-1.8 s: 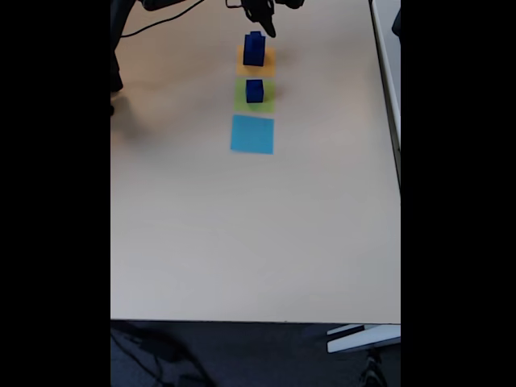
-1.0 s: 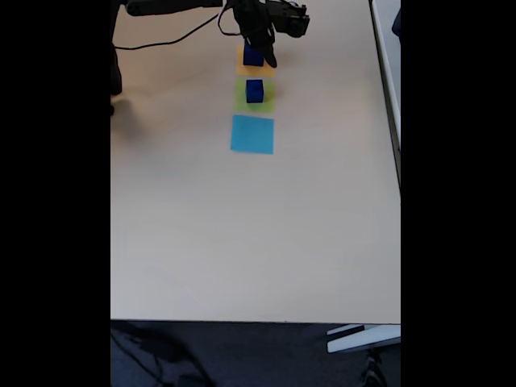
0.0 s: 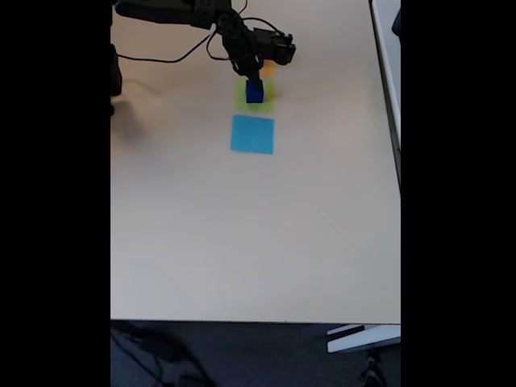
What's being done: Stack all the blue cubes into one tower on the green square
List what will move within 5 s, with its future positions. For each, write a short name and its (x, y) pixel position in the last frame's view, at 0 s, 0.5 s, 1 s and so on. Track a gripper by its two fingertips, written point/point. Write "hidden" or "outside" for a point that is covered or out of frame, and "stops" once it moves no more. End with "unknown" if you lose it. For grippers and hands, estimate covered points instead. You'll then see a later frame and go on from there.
tiny blue cube: (255, 84) (255, 84) (255, 84) (255, 84) (255, 82) (257, 75) (260, 60) (261, 44) (261, 37) (261, 32) (260, 30)
gripper: (260, 79)/(262, 89) (259, 82)/(260, 92) (259, 82)/(260, 91) (258, 83)/(259, 89) (257, 83)/(258, 87) (257, 83)/(258, 86) (263, 61)/(264, 64) (266, 43)/(266, 46) (266, 38)/(267, 41) (266, 30)/(266, 33) (265, 28)/(265, 31)

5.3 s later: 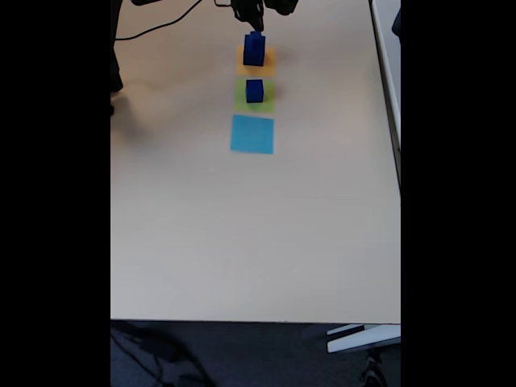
gripper: (264, 27)/(264, 30) (263, 27)/(263, 30) (262, 28)/(262, 31) (260, 31)/(260, 34) (260, 31)/(260, 34) (272, 23)/(275, 38) (283, 26)/(291, 47) (268, 57)/(272, 75) (261, 73)/(265, 90) (257, 81)/(261, 96) (255, 84)/(257, 93)

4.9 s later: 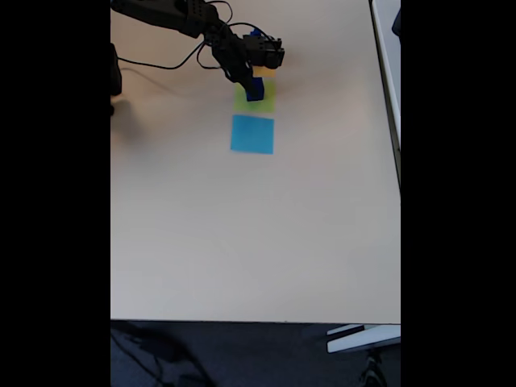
medium blue cube: (255, 90) (253, 93) (253, 104) (254, 115) (254, 122) stops
gripper: (255, 84)/(257, 94) (253, 88)/(255, 97) (253, 102)/(255, 111) (255, 114)/(257, 123) (255, 116)/(256, 126) (254, 117)/(255, 126) (254, 117)/(255, 127) (254, 117)/(255, 130) (255, 115)/(257, 135) (291, 66)/(302, 87) (292, 18)/(300, 36)

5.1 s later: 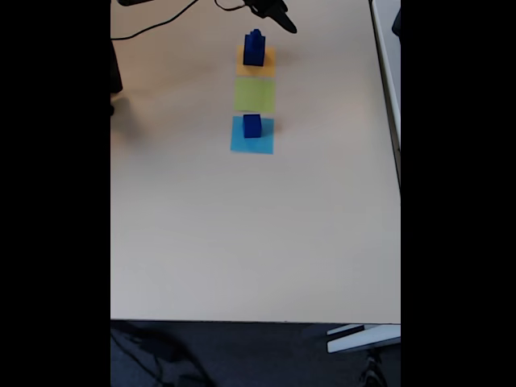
gripper: (290, 12)/(297, 31) (279, 8)/(286, 25) (270, 18)/(275, 32) (269, 16)/(274, 29) (261, 24)/(266, 35) (258, 27)/(263, 38) (257, 30)/(262, 41) (258, 32)/(262, 44) (258, 34)/(262, 44) (257, 34)/(261, 41) (258, 35)/(260, 39)

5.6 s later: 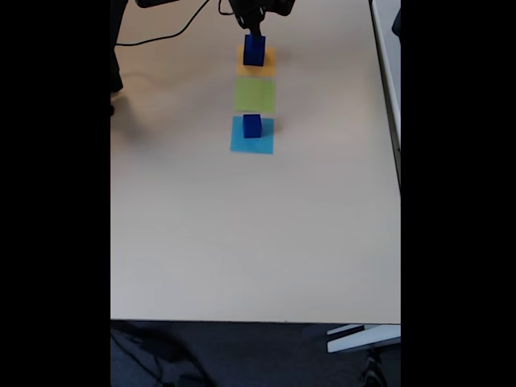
tiny blue cube: (256, 33) (258, 35) (263, 40) (259, 69) (254, 84) (251, 90) stops
gripper: (257, 35)/(258, 37) (258, 37)/(259, 38) (264, 41)/(265, 43) (261, 69)/(261, 71) (257, 85)/(257, 87) (253, 89)/(253, 91) (254, 89)/(254, 90) (252, 91)/(252, 93) (254, 91)/(253, 94) (256, 87)/(256, 98) (279, 57)/(281, 78)

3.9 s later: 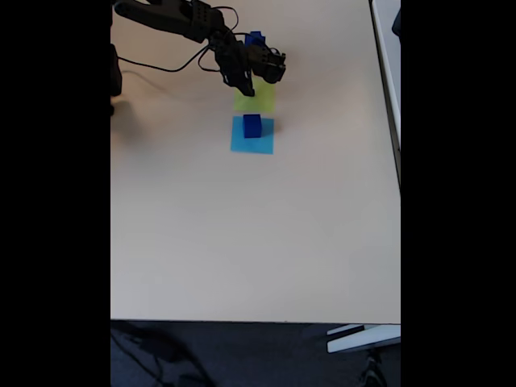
gripper: (253, 91)/(253, 94) (255, 88)/(255, 98) (275, 64)/(277, 84) (288, 27)/(292, 48) (278, 22)/(280, 41) (272, 25)/(274, 43) (266, 26)/(268, 42) (261, 34)/(263, 50) (259, 38)/(260, 49) (258, 41)/(259, 46) (258, 48)/(259, 53)

